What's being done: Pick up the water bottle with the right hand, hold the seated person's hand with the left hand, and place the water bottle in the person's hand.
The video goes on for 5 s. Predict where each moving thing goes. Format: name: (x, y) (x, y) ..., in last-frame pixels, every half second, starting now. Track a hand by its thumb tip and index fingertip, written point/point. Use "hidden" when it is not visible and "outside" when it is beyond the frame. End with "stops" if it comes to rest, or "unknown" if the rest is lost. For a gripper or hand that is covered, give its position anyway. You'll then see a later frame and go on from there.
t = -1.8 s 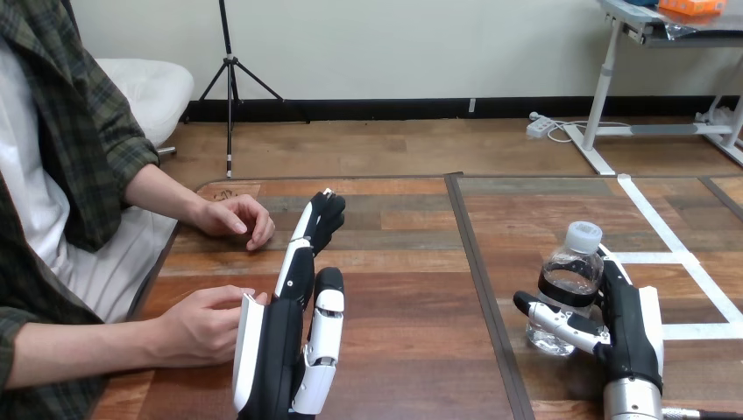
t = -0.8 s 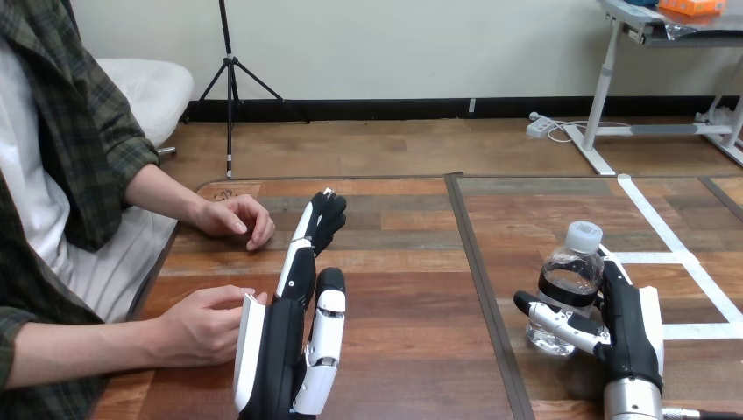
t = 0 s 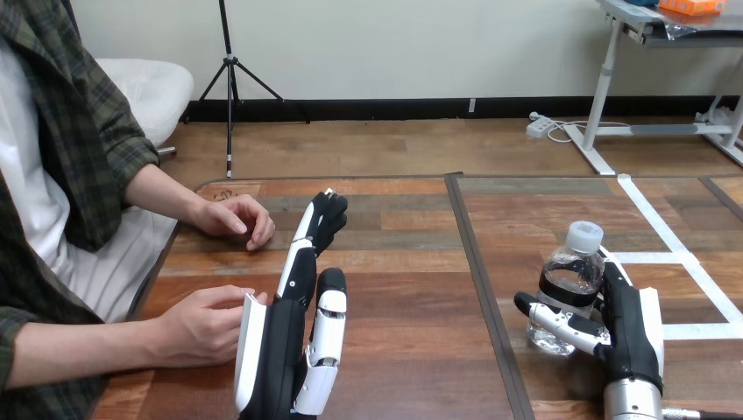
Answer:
clear water bottle with white cap: (565, 291) (565, 291) (566, 291) (568, 290) (574, 288) (580, 285) (583, 283) (587, 284) stops
right robot hand: (517, 298)/(598, 248) (517, 298)/(598, 248) (517, 299)/(598, 248) (518, 298)/(599, 249) (526, 294)/(597, 251) (534, 283)/(588, 250) (538, 273)/(581, 248) (542, 271)/(579, 248) stops
human hand (nearer, person's right) on the left: (255, 292)/(267, 298) (255, 292)/(267, 298) (255, 294)/(268, 299) (254, 291)/(266, 296) (254, 296)/(267, 300) (250, 304)/(263, 313) (249, 304)/(262, 313) (253, 292)/(267, 297) stops

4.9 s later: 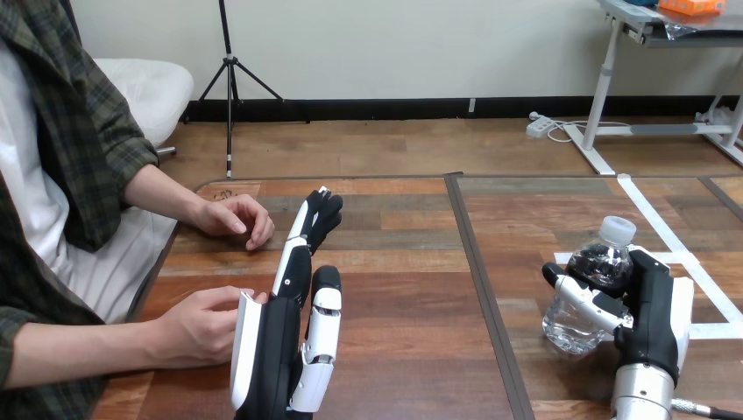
clear water bottle with white cap: (590, 288) (590, 287) (588, 281) (581, 268) (565, 251) (545, 241) (527, 239) (513, 242) (501, 246) stops
left robot hand: (327, 268)/(324, 188) (323, 267)/(320, 187) (315, 266)/(312, 186) (309, 265)/(305, 185) (306, 264)/(302, 185) (300, 264)/(297, 185) (301, 267)/(285, 186) (297, 295)/(265, 192) (261, 334)/(228, 213) (204, 376)/(193, 256) (190, 405)/(185, 294)
right robot hand: (544, 268)/(579, 249) (544, 267)/(579, 248) (541, 261)/(578, 240) (533, 252)/(570, 227) (516, 239)/(552, 209) (494, 234)/(528, 197) (474, 238)/(507, 196) (460, 243)/(490, 200) (449, 248)/(477, 204) stops

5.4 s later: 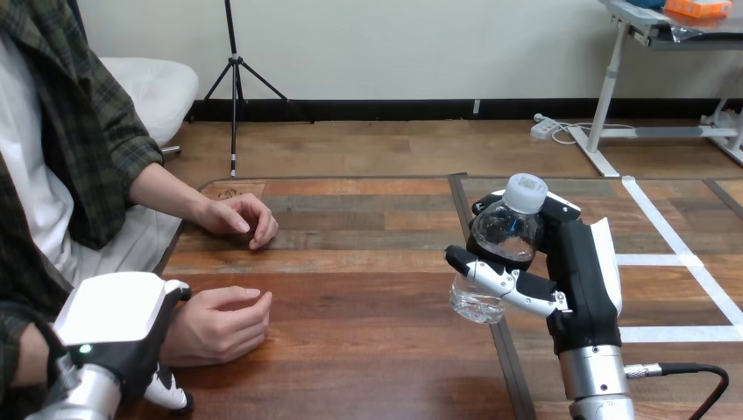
left robot hand: (189, 406)/(189, 292) (189, 406)/(190, 291) (189, 399)/(192, 289) (187, 389)/(182, 300) (185, 381)/(176, 308) (183, 379)/(175, 310) (186, 377)/(177, 310) (190, 374)/(184, 310) (202, 371)/(197, 307) (224, 365)/(215, 301) (244, 359)/(230, 292)
human hand (nearer, person's right) on the left: (260, 292)/(272, 294) (266, 292)/(277, 294) (276, 291)/(288, 294) (283, 291)/(294, 294) (288, 291)/(299, 294) (290, 292)/(302, 295) (293, 291)/(305, 294) (299, 288)/(310, 290) (305, 281)/(316, 281) (310, 275)/(319, 273) (319, 268)/(329, 263)

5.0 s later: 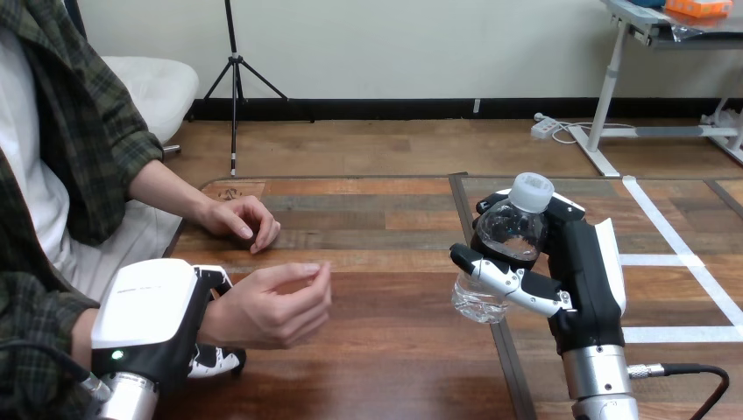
clear water bottle with white cap: (504, 248) (504, 248) (504, 249) (504, 249) (504, 249) (504, 249) (502, 248) (495, 240) (488, 232) (470, 229) (450, 227)
left robot hand: (244, 359)/(230, 292) (254, 356)/(241, 289) (256, 359)/(246, 293) (256, 365)/(249, 298) (256, 367)/(249, 301) (257, 367)/(249, 301) (259, 367)/(249, 301) (262, 363)/(251, 296) (266, 359)/(253, 292) (272, 359)/(257, 291) (279, 359)/(263, 290)
right robot hand: (452, 249)/(477, 208) (452, 249)/(477, 208) (452, 249)/(478, 208) (453, 249)/(478, 209) (453, 250)/(478, 209) (453, 250)/(478, 209) (451, 249)/(477, 208) (444, 244)/(468, 203) (437, 238)/(459, 198) (418, 239)/(439, 196) (396, 242)/(416, 194)
human hand (nearer, person's right) on the left: (319, 268)/(329, 263) (334, 263)/(343, 259) (337, 271)/(346, 268) (338, 283)/(347, 280) (338, 289)/(347, 286) (339, 290)/(348, 287) (339, 290)/(349, 287) (341, 285)/(351, 281) (343, 281)/(353, 276) (346, 276)/(363, 283) (349, 272)/(377, 293)

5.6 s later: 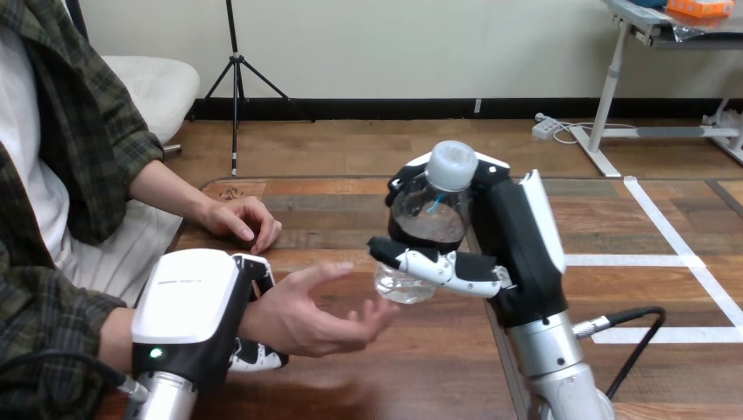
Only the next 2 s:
clear water bottle with white cap: (426, 224) (399, 233) (380, 237) (372, 240) (368, 241)
left robot hand: (287, 360)/(269, 289) (309, 365)/(290, 290) (331, 363)/(311, 284) (342, 361)/(320, 281) (348, 360)/(325, 278)
right robot hand: (370, 245)/(389, 193) (345, 259)/(362, 207) (319, 269)/(338, 216) (311, 276)/(329, 220) (306, 280)/(324, 223)
human hand (nearer, person's right) on the left: (353, 267)/(392, 305) (352, 261)/(426, 317) (360, 269)/(454, 319) (364, 273)/(462, 322) (366, 275)/(467, 324)

